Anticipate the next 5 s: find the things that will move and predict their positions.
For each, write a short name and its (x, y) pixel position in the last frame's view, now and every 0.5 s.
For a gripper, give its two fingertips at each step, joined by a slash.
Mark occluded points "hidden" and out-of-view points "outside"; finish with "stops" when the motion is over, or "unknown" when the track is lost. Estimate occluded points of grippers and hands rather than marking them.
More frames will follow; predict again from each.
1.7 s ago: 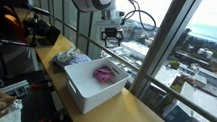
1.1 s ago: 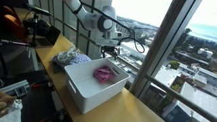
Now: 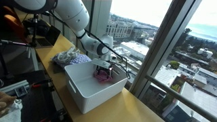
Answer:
pink cloth: (103, 76) (104, 77) (111, 67) (104, 42) (96, 21) (87, 31) (77, 41) (70, 50) stops
gripper: (108, 78)/(99, 75) (107, 81)/(102, 79) (112, 68)/(111, 68) (114, 41)/(112, 41) (98, 18)/(96, 18) (81, 29)/(80, 29) (73, 45)/(71, 45) (71, 53)/(69, 53) (78, 51)/(71, 49) (87, 39)/(77, 37) (85, 39)/(74, 37)

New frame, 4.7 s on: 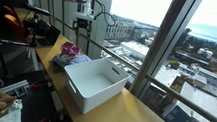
pink cloth: (71, 49) (71, 49) (71, 53) (75, 60) (80, 60) (88, 57) (96, 56) (103, 55) (108, 57) (101, 70) (95, 82)
off-white towel: (67, 57) (67, 57) (67, 59) (70, 62) (75, 62) (79, 60) (79, 59) stops
purple checkered cloth: (72, 60) (72, 60) (72, 60) (73, 61) (77, 61) (78, 61) stops
black cloth: (59, 68) (59, 68) (59, 68) (60, 69) (63, 70) (64, 68) stops
gripper: (87, 36)/(77, 35) (81, 44)/(70, 42) (75, 53)/(65, 51) (79, 64)/(69, 62) (82, 64)/(77, 63) (88, 57)/(88, 57) (103, 36)/(103, 36) (118, 47)/(118, 47) (105, 61)/(105, 61) (101, 64)/(95, 63) (100, 44)/(88, 44)

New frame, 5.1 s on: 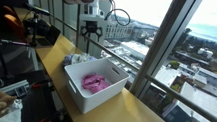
gripper: (98, 42)/(86, 42) (87, 38)/(76, 38) (83, 49)/(73, 49) (79, 63)/(69, 62) (81, 65)/(71, 64) (83, 63)/(77, 62) (84, 53)/(84, 53) (93, 39)/(93, 39) (97, 37)/(94, 37) (96, 38)/(89, 38) (87, 45)/(77, 46)

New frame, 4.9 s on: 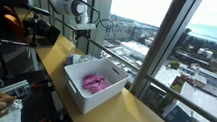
off-white towel: (82, 59) (81, 60) (80, 60) (80, 56) (81, 44) (90, 26) (106, 11) (121, 0) hidden hidden hidden
purple checkered cloth: (80, 61) (80, 62) (80, 62) (81, 60) (81, 54) (87, 43) (101, 31) (116, 20) (127, 16) (137, 12) (141, 9)
black cloth: (66, 66) (66, 66) (67, 66) (68, 63) (69, 57) (74, 48) (87, 36) (98, 23) (103, 13) (109, 4) hidden
peach cloth: hidden hidden hidden hidden hidden (80, 57) (93, 49) (105, 40) (111, 33) (117, 27) (118, 22)
gripper: (88, 43)/(78, 44) (80, 60)/(71, 61) (77, 64)/(72, 65) (75, 61)/(75, 61) (77, 44)/(77, 44) (85, 26)/(85, 26) (102, 9)/(102, 9) outside outside outside outside

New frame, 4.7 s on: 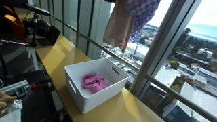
off-white towel: hidden hidden hidden hidden hidden hidden hidden hidden hidden (119, 6) (116, 12)
purple checkered cloth: (142, 10) (139, 8) (137, 6) (135, 8) (133, 13) (130, 19) (127, 23) (121, 26) (115, 31) (109, 38) (105, 45)
black cloth: (111, 0) hidden hidden hidden hidden (106, 14) (105, 18) (102, 22) (97, 28) (92, 35) (88, 44)
peach cloth: (119, 24) (116, 20) (113, 18) (111, 20) (112, 31) (113, 42) (113, 46) (108, 48) (103, 54) (97, 62) (93, 69)
gripper: outside outside outside outside outside outside outside outside outside outside (113, 9)/(113, 9)

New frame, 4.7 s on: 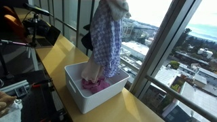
off-white towel: (119, 6) (114, 17) (110, 29) (107, 38) (105, 46) (103, 55) (99, 65) (94, 75) (93, 78) stops
purple checkered cloth: (106, 41) (104, 49) (102, 58) (100, 63) (99, 67) (98, 71) (97, 73) stops
black cloth: (89, 39) (87, 49) (85, 59) (83, 66) (82, 71) (80, 75) (78, 77) (75, 77) stops
peach cloth: (94, 66) (92, 71) (90, 77) hidden hidden hidden hidden hidden hidden hidden hidden
gripper: (116, 1)/(116, 1) (111, 15)/(111, 15) (106, 28)/(106, 28) (101, 41)/(101, 41) (98, 51)/(97, 50) (99, 50)/(96, 49) (100, 52)/(95, 49) (102, 50)/(93, 45) (102, 50)/(93, 48) (99, 57)/(92, 54) (99, 60)/(91, 57)

